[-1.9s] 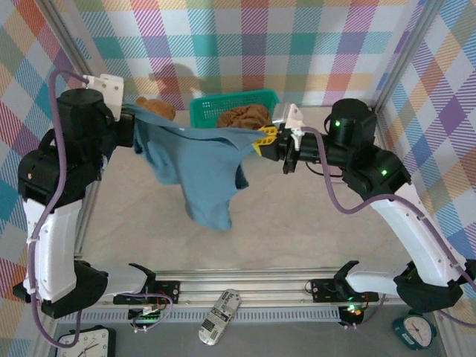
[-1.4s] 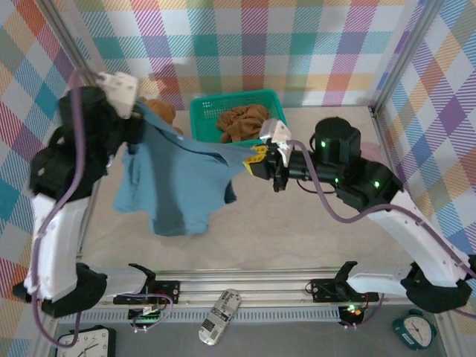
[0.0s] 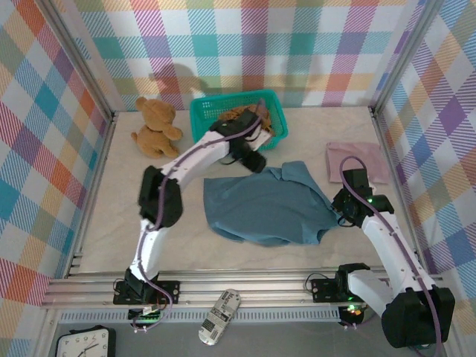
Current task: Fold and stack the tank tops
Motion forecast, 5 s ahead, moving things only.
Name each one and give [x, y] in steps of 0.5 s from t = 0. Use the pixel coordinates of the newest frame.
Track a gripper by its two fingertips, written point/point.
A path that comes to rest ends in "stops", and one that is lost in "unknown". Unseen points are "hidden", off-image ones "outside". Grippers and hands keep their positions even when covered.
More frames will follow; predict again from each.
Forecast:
blue tank top: [269, 207] [270, 207] [271, 208] [268, 208] [261, 207] [254, 207] [251, 211] [247, 215] [244, 217] [242, 214] [239, 210]
robot's left gripper: [248, 159]/[259, 166] [201, 176]/[214, 179] [207, 178]/[219, 180] [211, 181]/[215, 182] [206, 180]/[207, 180] [185, 193]/[185, 193] [177, 202]/[179, 202] [177, 209]/[179, 209] [176, 213]/[177, 213] stops
robot's right gripper: [340, 204]/[347, 209] [303, 188]/[319, 191] [279, 172]/[293, 169] [286, 174]/[292, 174] [298, 167]/[299, 167] [297, 154]/[298, 154] [290, 148]/[300, 149] [243, 181]/[256, 183] [235, 182]/[245, 185] [219, 167]/[227, 172] [226, 160]/[238, 162]

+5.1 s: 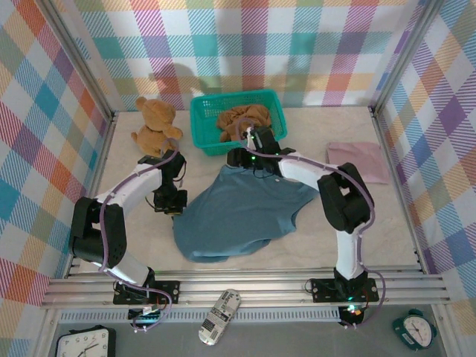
blue tank top: [239, 210] [240, 208] [242, 206] [244, 203] [244, 203] [245, 202] [245, 201] [246, 200] [247, 199] [249, 196] [251, 193]
robot's left gripper: [176, 213]/[177, 213] [177, 211]/[178, 211] [177, 206]/[178, 206] [179, 205]/[180, 205] [180, 201]/[181, 201] [182, 198]/[182, 197] [183, 191]/[183, 191] [183, 191]/[184, 191] [183, 193]/[183, 193] [185, 189]/[185, 188] [185, 185]/[186, 185]
robot's right gripper: [230, 159]/[242, 160] [265, 209]/[279, 210] [279, 217]/[290, 218] [274, 198]/[286, 196] [238, 258]/[246, 247] [231, 252]/[236, 245] [244, 229]/[244, 229] [242, 248]/[250, 232] [248, 237]/[249, 237] [253, 217]/[254, 216] [260, 202]/[267, 198]

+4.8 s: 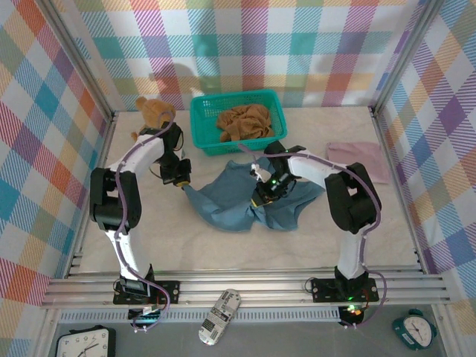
blue tank top: [251, 193] [251, 193] [251, 193] [251, 194] [250, 197] [249, 199] [249, 198] [251, 196] [252, 194] [268, 157] [261, 159]
robot's left gripper: [185, 184]/[186, 184] [186, 187]/[187, 187] [186, 186]/[187, 186] [186, 186]/[187, 186] [187, 186]/[188, 186] [189, 188]/[190, 187] [188, 188]/[190, 187] [188, 188]/[189, 188] [179, 177]/[179, 177] [183, 111]/[184, 111] [216, 87]/[217, 87]
robot's right gripper: [255, 206]/[259, 205] [254, 203]/[263, 194] [245, 239]/[251, 225] [245, 230]/[245, 229] [248, 222]/[248, 222] [249, 206]/[255, 204] [241, 237]/[254, 230] [247, 239]/[253, 237] [263, 210]/[263, 210] [321, 128]/[321, 128] [343, 105]/[344, 105]

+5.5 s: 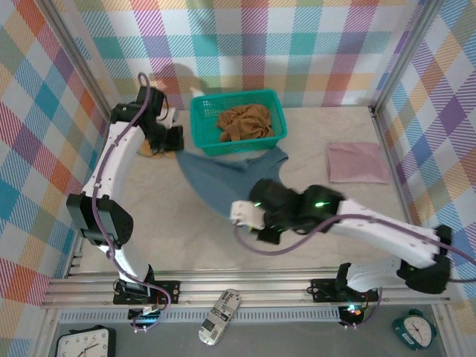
blue tank top: [239, 186] [209, 211] [199, 217] [199, 217] [202, 217] [217, 214] [230, 213] [222, 213] [223, 212] [223, 211] [224, 207]
robot's left gripper: [180, 148]/[181, 148] [144, 181]/[144, 181] [138, 179]/[139, 179] [129, 180]/[138, 180] [148, 197]/[160, 193] [159, 208]/[170, 204] [169, 211]/[177, 208] [153, 202]/[164, 200] [161, 218]/[175, 215] [167, 260]/[179, 256] [173, 241]/[176, 240]
robot's right gripper: [252, 226]/[253, 225] [179, 264]/[179, 264] [162, 268]/[162, 267] [190, 258]/[193, 248] [243, 231]/[254, 225] [272, 216]/[285, 214] [273, 207]/[286, 204] [267, 214]/[279, 210] [254, 229]/[259, 218] [258, 252]/[258, 239] [253, 241]/[253, 237]

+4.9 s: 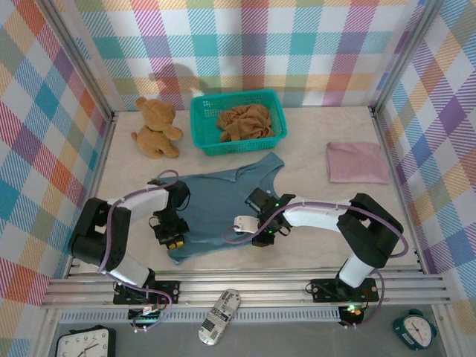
robot's left gripper: [175, 247]/[177, 246] [164, 224]/[176, 222] [165, 252]/[176, 247] [169, 255]/[173, 253] [165, 237]/[165, 237] [154, 230]/[154, 230] [159, 218]/[161, 218] [164, 216]/[165, 216] [162, 227]/[162, 227] [164, 250]/[165, 250] [161, 238]/[162, 238]
robot's right gripper: [255, 243]/[255, 238] [251, 240]/[251, 235] [250, 240]/[251, 231] [252, 247]/[252, 237] [251, 242]/[251, 240] [252, 231]/[252, 230] [250, 218]/[250, 218] [248, 215]/[249, 215] [251, 232]/[251, 232] [253, 237]/[253, 237] [249, 229]/[250, 229]

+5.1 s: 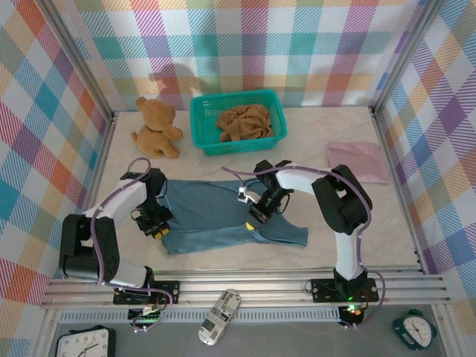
robot's left gripper: [160, 236]/[163, 234] [161, 234]/[172, 229] [167, 249]/[177, 244] [170, 247]/[179, 243] [170, 247]/[170, 247] [161, 224]/[161, 224] [159, 224]/[160, 224] [153, 225]/[165, 223] [177, 234]/[189, 231] [168, 240]/[178, 238] [164, 240]/[172, 238]
robot's right gripper: [249, 228]/[250, 228] [251, 222]/[253, 220] [253, 221]/[256, 219] [255, 223]/[257, 221] [259, 225]/[260, 223] [259, 224]/[261, 223] [256, 220]/[258, 219] [260, 215]/[266, 210] [296, 245]/[300, 232] [306, 242]/[309, 230] [302, 240]/[302, 238]

